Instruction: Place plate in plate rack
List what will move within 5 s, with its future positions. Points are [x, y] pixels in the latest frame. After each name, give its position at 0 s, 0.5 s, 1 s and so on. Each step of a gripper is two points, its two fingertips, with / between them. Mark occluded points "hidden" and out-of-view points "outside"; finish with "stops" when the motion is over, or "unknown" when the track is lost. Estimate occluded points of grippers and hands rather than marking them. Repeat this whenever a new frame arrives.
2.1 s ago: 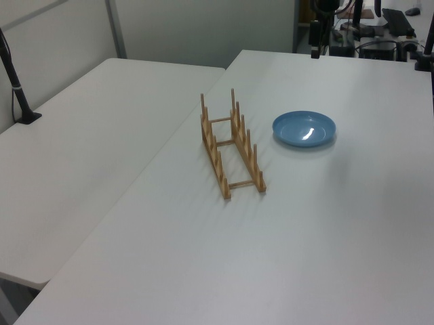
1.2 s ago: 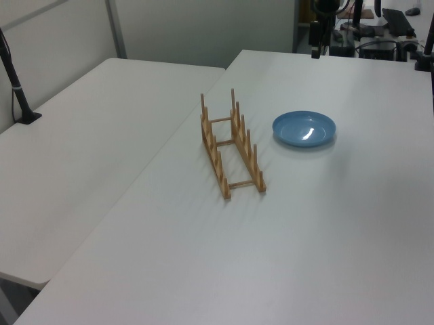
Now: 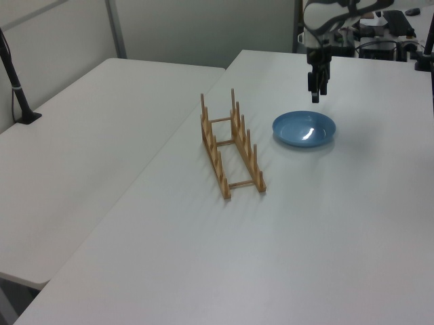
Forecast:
blue plate: [304, 129] [304, 129] [304, 129] [303, 130] [298, 129] [298, 99] [272, 59] [241, 30] [233, 35] [232, 53] [231, 66]
black robot gripper: [315, 102]/[323, 94] [314, 109]/[321, 103] [310, 113]/[315, 108] [307, 116]/[310, 113] [304, 113]/[306, 111] [305, 82]/[307, 80] [282, 38]/[283, 37] [255, 5]/[256, 3] [248, 5]/[247, 3] [243, 24]/[241, 21] [239, 41]/[238, 37]

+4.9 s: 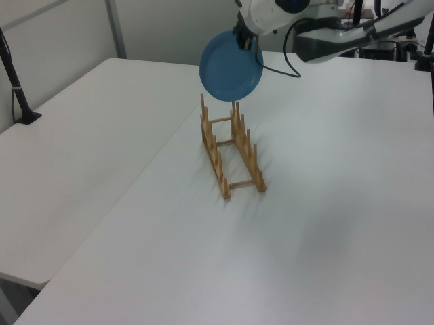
blue plate: [231, 66] [230, 71] [224, 92] stops
black robot gripper: [240, 40]/[238, 36] [236, 47]/[235, 42] [229, 71]/[226, 66] [222, 73]/[218, 69] [214, 56]/[212, 51] [214, 56]/[212, 51] [214, 56]/[212, 51] [229, 67]/[225, 61] [234, 71]/[231, 65] [234, 71]/[231, 65] [244, 61]/[241, 56]

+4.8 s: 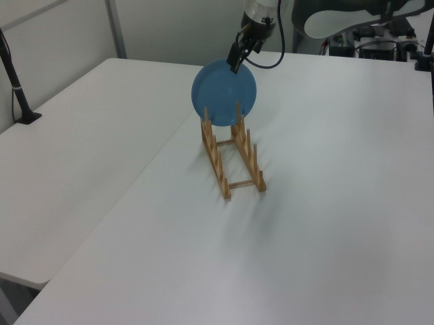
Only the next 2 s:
black robot gripper: [234, 72]/[231, 66] [264, 40]/[262, 36] [267, 42]/[268, 37] [284, 55]/[290, 47] [294, 63]/[304, 53]

